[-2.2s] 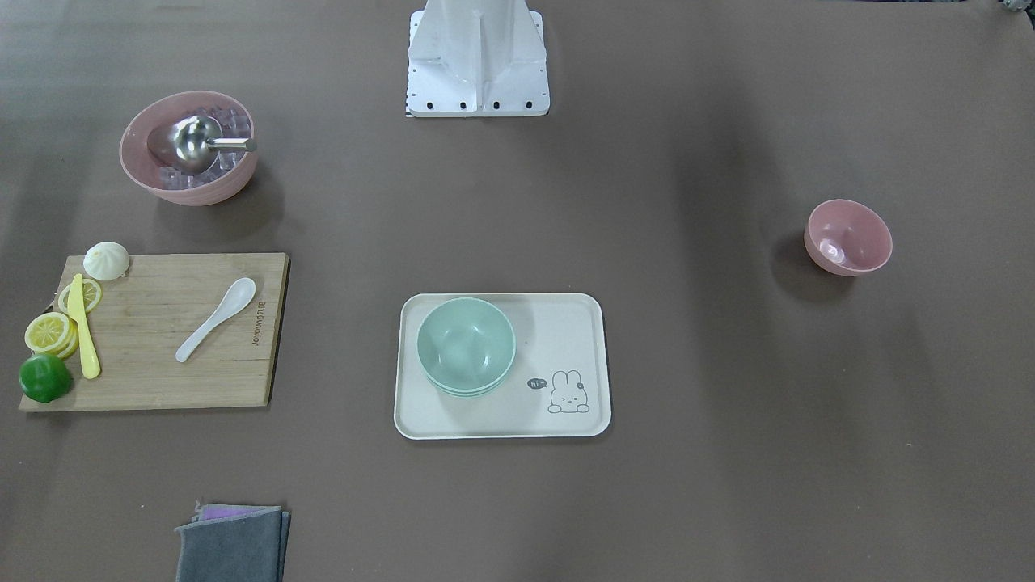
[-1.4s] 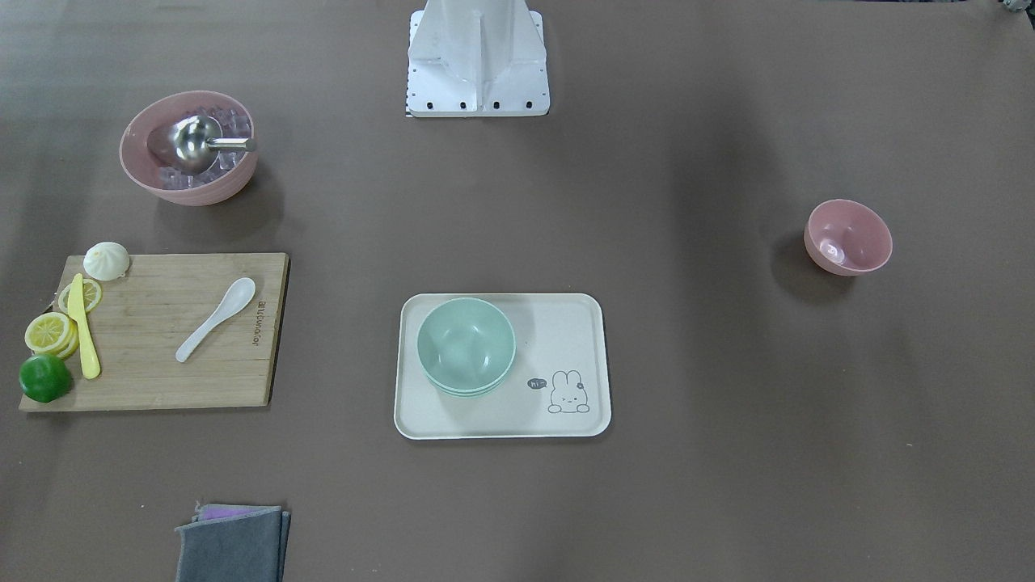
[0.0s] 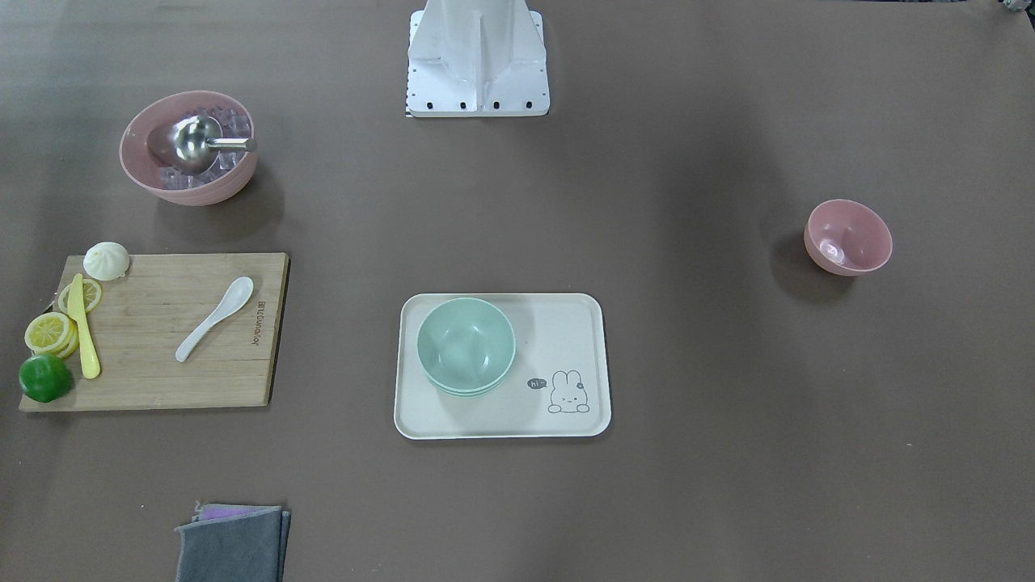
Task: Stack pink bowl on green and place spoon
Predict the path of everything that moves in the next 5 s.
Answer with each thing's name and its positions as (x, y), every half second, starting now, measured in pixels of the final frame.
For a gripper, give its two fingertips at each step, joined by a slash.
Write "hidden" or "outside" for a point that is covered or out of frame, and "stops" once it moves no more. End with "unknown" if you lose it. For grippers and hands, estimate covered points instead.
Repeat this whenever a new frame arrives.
small pink bowl: (847, 238) (847, 238) (847, 238) (847, 239) (848, 243) (849, 247) (818, 249) (735, 265) (621, 281) (506, 276) (468, 302)
robot's left gripper: outside outside outside/(1033, 218) (982, 247)/(924, 229) (933, 260)/(879, 245) (904, 270)/(882, 263) (866, 261)/(863, 260) (791, 286)/(788, 285) (657, 291)/(655, 290) (547, 280)/(543, 280) (519, 310)/(516, 310)
robot's right gripper: outside outside outside outside (10, 258)/outside stops

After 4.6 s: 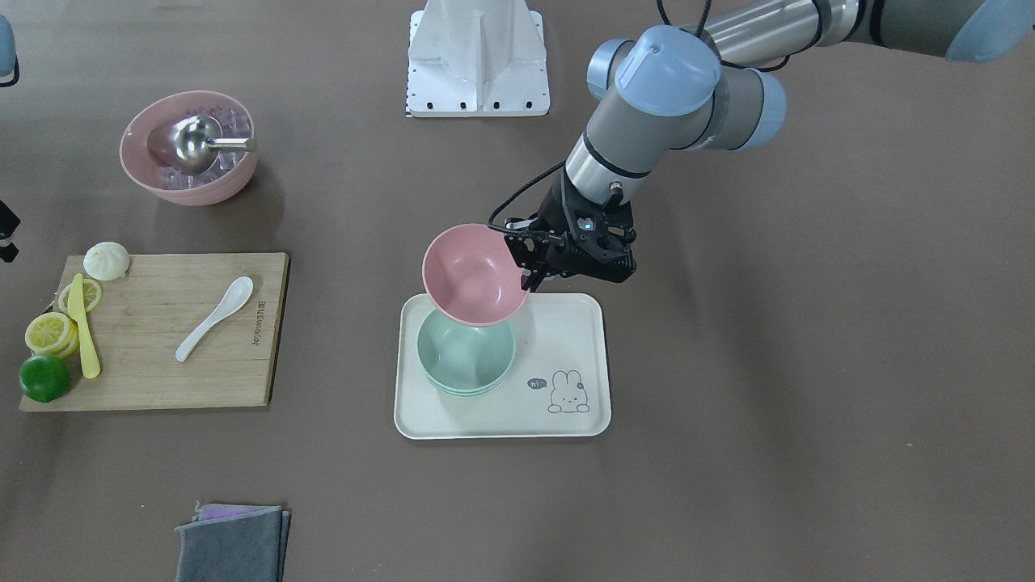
small pink bowl: (475, 275) (465, 312) (463, 327) (463, 337) stops
robot's left gripper: (531, 286)/(528, 285) (519, 319)/(515, 318) (518, 339)/(515, 338) (511, 341)/(508, 340) (514, 345)/(511, 344) (515, 345)/(512, 345) (521, 345)/(508, 343) (558, 338)/(498, 325) (715, 307)/(653, 287) (966, 300)/(900, 277) outside/(1032, 257)
robot's right gripper: (12, 260)/outside (12, 260)/outside (12, 260)/outside (12, 260)/outside (12, 260)/outside (12, 260)/outside (12, 260)/outside (13, 260)/outside (43, 275)/outside (134, 299)/(73, 291) (209, 313)/(154, 299)

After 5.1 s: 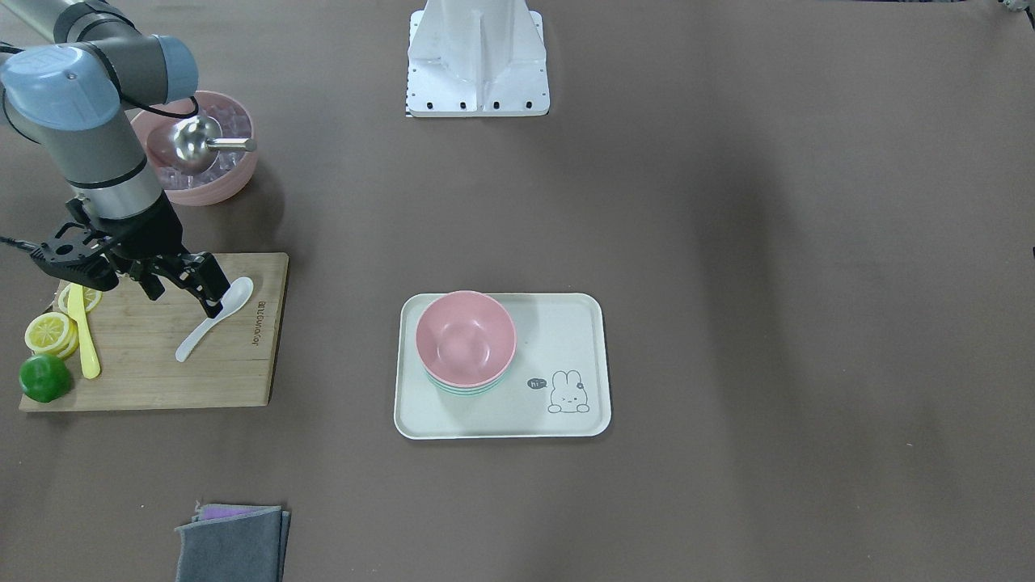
white spoon: (218, 317) (217, 316) (216, 316) (215, 315) (214, 315) (214, 314) (250, 316) (305, 318) (368, 329) (443, 349) (448, 347)
robot's right gripper: (214, 315)/(160, 300) (215, 335)/(176, 314) (214, 339)/(181, 321) (205, 338)/(189, 329) (207, 338)/(190, 329) (208, 339)/(194, 331) (217, 342)/(208, 338) (279, 347)/(269, 342) (364, 359)/(353, 353) (433, 373)/(423, 366) (447, 356)/(438, 350)

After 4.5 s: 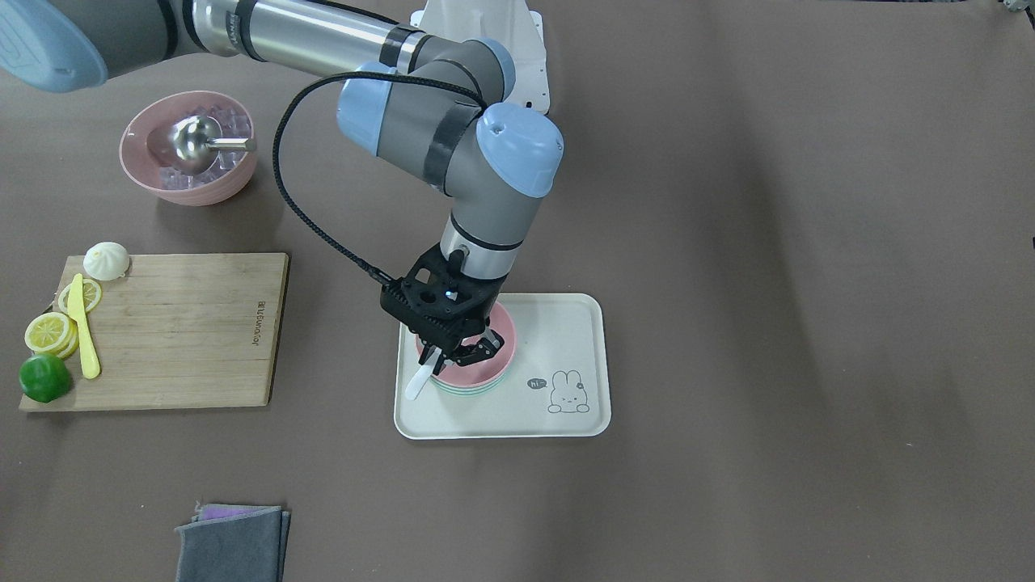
robot's right gripper: (433, 373)/(423, 366) (447, 357)/(438, 350) (451, 358)/(434, 348) (471, 367)/(412, 334) (358, 381)/(286, 357) (128, 380)/(33, 374) outside outside outside outside outside

